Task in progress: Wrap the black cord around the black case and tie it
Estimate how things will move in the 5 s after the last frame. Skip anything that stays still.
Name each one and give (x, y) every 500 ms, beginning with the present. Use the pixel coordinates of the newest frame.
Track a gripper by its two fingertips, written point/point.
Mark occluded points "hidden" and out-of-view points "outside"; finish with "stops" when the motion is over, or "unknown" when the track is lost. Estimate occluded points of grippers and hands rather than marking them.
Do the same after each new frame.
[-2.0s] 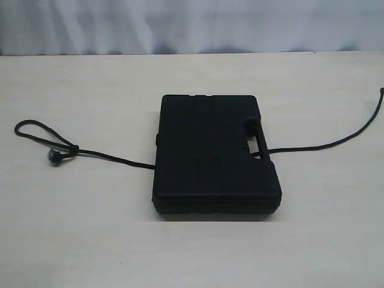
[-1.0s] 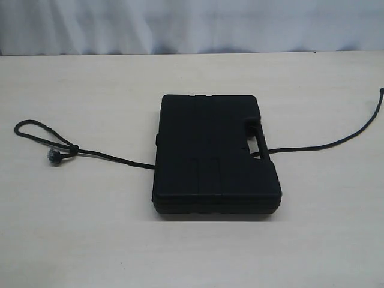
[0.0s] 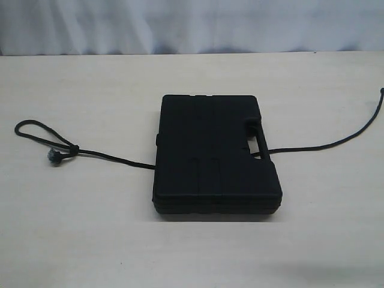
black plastic case: (216, 154) (216, 154) (216, 154) (216, 154) (216, 154) (216, 154) (217, 154) (223, 155) (225, 150) (221, 137) (214, 128)
black cord with loop: (186, 160) (186, 160) (186, 160) (186, 160) (186, 160) (186, 160) (186, 160) (190, 162) (192, 162) (193, 158) (193, 156)
robot's right gripper: outside (302, 71)/(305, 71) (285, 100)/(287, 100) (273, 131)/(287, 129) (261, 133)/(281, 131) (257, 136)/(277, 136) (252, 144)/(272, 144) (257, 144)/(265, 144) (259, 130)/(267, 131) (253, 101)/(264, 103) (239, 83)/(250, 86)

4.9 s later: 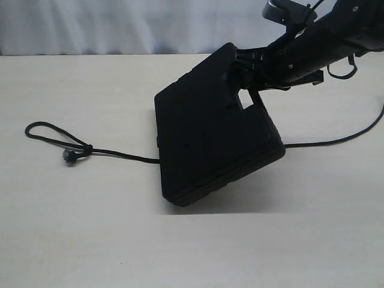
black plastic case: (214, 128) (214, 128) (214, 128) (214, 128) (214, 127) (214, 127) (214, 127) (206, 124) (202, 121) stops
robot's left gripper: outside outside (103, 94)/(117, 117) (151, 133)/(170, 176) (192, 155)/(204, 199) (209, 166)/(220, 212) (207, 148)/(220, 194) (191, 143)/(208, 185) (188, 139)/(212, 176) (183, 144)/(210, 175) (170, 133)/(212, 174)
robot's right gripper: (239, 83)/(251, 86) (239, 82)/(250, 85) (239, 82)/(250, 85) (239, 82)/(250, 85) (238, 81)/(249, 85) (237, 81)/(249, 84) (237, 81)/(249, 85) (232, 79)/(243, 84) (226, 71)/(237, 78) (225, 67)/(236, 74) (225, 67)/(236, 74)

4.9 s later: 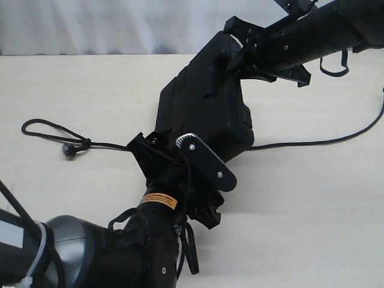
black plastic case: (200, 119) (200, 119) (200, 118) (203, 117) (206, 116) (207, 115) (208, 115) (207, 115) (206, 115) (206, 114) (210, 115)
black cord with loop: (191, 150) (191, 150) (191, 148) (193, 149) (195, 150) (196, 150) (197, 150) stops
robot's left gripper: (173, 135)/(211, 175) (180, 126)/(227, 165) (170, 131)/(220, 161) (191, 126)/(232, 167) (196, 128)/(230, 165) (195, 128)/(232, 163) (195, 128)/(232, 162) (196, 128)/(232, 162) (196, 134)/(235, 169) (200, 139)/(245, 183) (132, 84)/(194, 126)
robot's right gripper: (225, 67)/(236, 74) (225, 67)/(235, 74) (225, 67)/(235, 74) (226, 66)/(236, 73) (225, 65)/(235, 71) (251, 87)/(285, 101) (217, 101)/(250, 118) (207, 112)/(237, 127) (206, 113)/(235, 128) (210, 112)/(239, 125) (217, 108)/(247, 118)

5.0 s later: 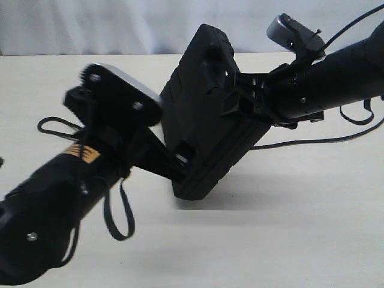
black plastic case: (210, 115) (222, 113) (233, 112) (240, 112) stops
robot's left gripper: (132, 84)/(194, 126) (41, 58)/(121, 87) (17, 55)/(102, 79) (14, 60)/(99, 81) (22, 61)/(105, 83) (40, 87)/(76, 95) (47, 98)/(79, 95) (53, 108)/(83, 109) (109, 109)/(131, 123) (102, 127)/(117, 144) (101, 137)/(113, 155)
robot's right gripper: (217, 108)/(247, 118) (229, 104)/(261, 110) (242, 101)/(278, 99) (236, 107)/(272, 102) stops

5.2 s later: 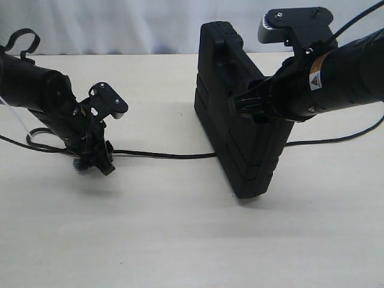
black cord with loop: (196, 156) (193, 162) (192, 162) (190, 162) (190, 162) (192, 162) (192, 162) (193, 161) (202, 160) stops
robot's left gripper: (96, 148)/(109, 166) (120, 171)/(124, 193) (109, 136)/(129, 150) (85, 193)/(108, 174) (87, 184)/(100, 160) (67, 165)/(81, 143) (62, 154)/(81, 135) (65, 154)/(83, 137) (110, 129)/(129, 120) (115, 129)/(136, 127) (63, 116)/(89, 114)

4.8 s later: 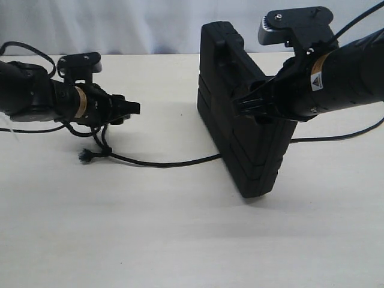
black cord with loop: (205, 158) (205, 158) (205, 158) (205, 158) (205, 157) (205, 155) (208, 152) (214, 148) (220, 144) (222, 139) (224, 136)
robot's left gripper: (105, 115)/(127, 115) (67, 147)/(93, 144) (94, 147)/(118, 144) (94, 146)/(118, 144) (101, 148)/(112, 147) (109, 145)/(111, 145) (105, 138)/(106, 139) (125, 126)/(126, 127) (155, 129)/(157, 131) (148, 118)/(149, 120) (156, 111)/(157, 112)

